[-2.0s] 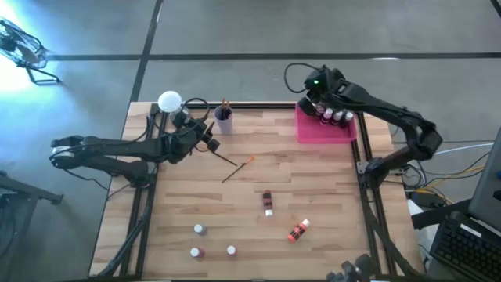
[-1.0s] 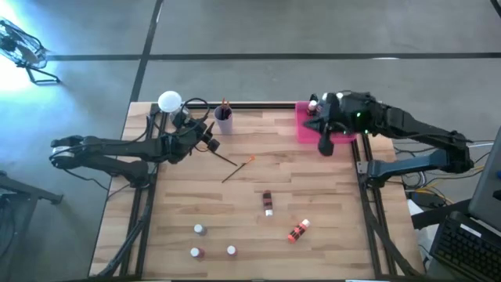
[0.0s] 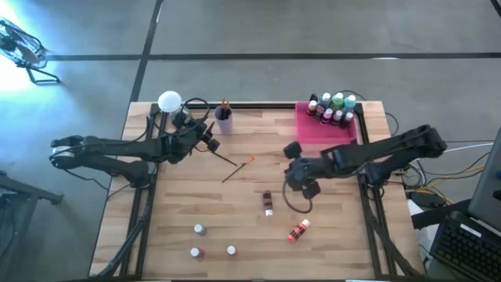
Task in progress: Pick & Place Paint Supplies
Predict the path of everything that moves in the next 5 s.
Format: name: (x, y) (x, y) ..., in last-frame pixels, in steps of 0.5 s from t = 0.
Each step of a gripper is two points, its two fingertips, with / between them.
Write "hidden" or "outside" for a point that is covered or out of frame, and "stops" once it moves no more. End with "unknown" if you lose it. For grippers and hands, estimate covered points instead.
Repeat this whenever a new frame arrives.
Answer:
robot's left gripper: (208, 117)/(214, 122) (208, 117)/(214, 122) (208, 117)/(214, 122) (208, 117)/(214, 122) (208, 117)/(214, 122) (208, 117)/(214, 122) (208, 117)/(214, 122) (208, 117)/(214, 122) (208, 117)/(214, 122) (211, 118)/(218, 122) (228, 129)/(232, 134)
robot's right gripper: (285, 172)/(285, 172) (276, 178)/(272, 175) (276, 176)/(271, 172) (275, 181)/(270, 180) (276, 188)/(266, 187) (272, 191)/(261, 191) (273, 196)/(264, 196) (270, 197)/(265, 195) (269, 200)/(265, 196) (266, 206)/(262, 201) (265, 209)/(261, 204)

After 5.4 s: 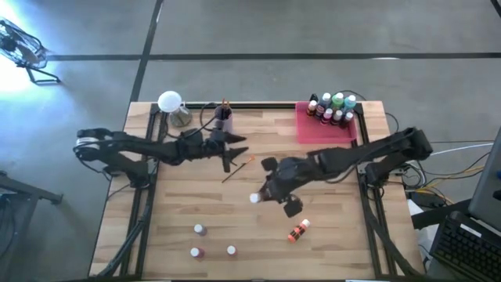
brown paint bottle with white cap: (261, 197) (273, 182) (276, 174) (276, 169) stops
robot's left gripper: (247, 139)/(249, 148) (265, 144)/(265, 159) (270, 142)/(270, 160) (271, 152)/(270, 171) (273, 150)/(272, 169) (281, 156)/(279, 174) (286, 156)/(285, 174) (287, 158)/(286, 172) stops
robot's right gripper: (263, 200)/(260, 194) (273, 187)/(271, 180) (277, 177)/(276, 170) (276, 172)/(275, 165) stops

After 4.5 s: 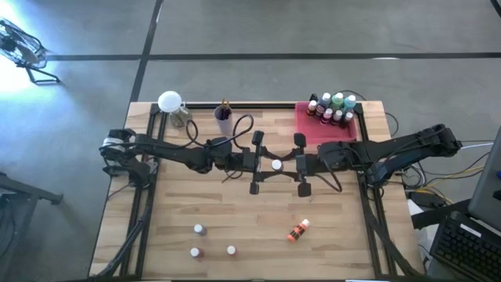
robot's left gripper: (287, 159)/(286, 170) (287, 160)/(286, 170) (286, 160)/(286, 170) (286, 161)/(286, 171) (285, 164)/(284, 174) (285, 160)/(285, 170) (285, 160)/(285, 170) (285, 160)/(285, 170) (285, 160)/(285, 170) (285, 160)/(285, 170) (277, 148)/(279, 164)
robot's right gripper: (275, 171)/(275, 163) (275, 171)/(275, 163) (276, 171)/(275, 163) (277, 176)/(276, 164) (291, 173)/(290, 158) (284, 173)/(283, 156) (278, 170)/(277, 155) (274, 170)/(274, 158) (274, 168)/(274, 160) stops

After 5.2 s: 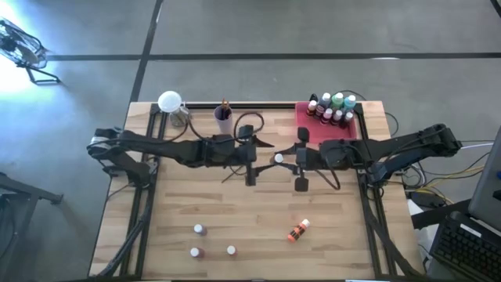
brown paint bottle with white cap: (276, 160) (293, 150) (307, 132) (314, 118) stops
robot's left gripper: (274, 146)/(275, 164) (257, 129)/(264, 146) (251, 128)/(260, 143) (251, 127)/(260, 142) (251, 127)/(260, 142) (251, 127)/(260, 142) stops
robot's right gripper: (275, 162)/(276, 156) (287, 150)/(290, 144) (303, 130)/(307, 126) (312, 110)/(317, 108) (310, 109)/(315, 107) (309, 110)/(314, 109) (310, 111)/(315, 110) (309, 111)/(316, 109) (307, 112)/(317, 109) (308, 108)/(318, 105) (313, 97)/(323, 94)

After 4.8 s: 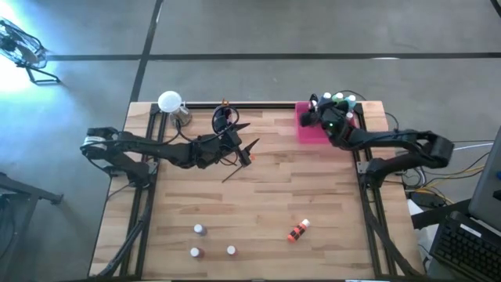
robot's right gripper: (310, 101)/(320, 98) (313, 98)/(323, 93) (297, 122)/(299, 115) (291, 137)/(291, 133) (289, 170)/(289, 170) (304, 185)/(302, 180) (305, 204)/(299, 194) (308, 217)/(301, 207) (310, 223)/(304, 214) (311, 227)/(305, 218) (310, 226)/(305, 219)

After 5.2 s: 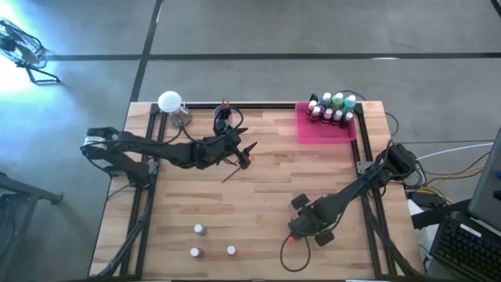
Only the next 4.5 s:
orange paint bottle with white cap: (298, 230) (297, 231) (295, 231) (293, 223) (289, 197) (282, 179) stops
robot's left gripper: (247, 129)/(257, 142) (247, 129)/(257, 142) (247, 129)/(257, 142) (248, 131)/(257, 144) (254, 146)/(261, 159) (268, 167)/(268, 176) (276, 172)/(274, 180) (281, 178)/(277, 187) stops
robot's right gripper: (309, 226)/(305, 220) (308, 229)/(302, 220) (305, 230)/(300, 222) (305, 228)/(302, 223) (297, 187)/(293, 184) (289, 171)/(285, 171) stops

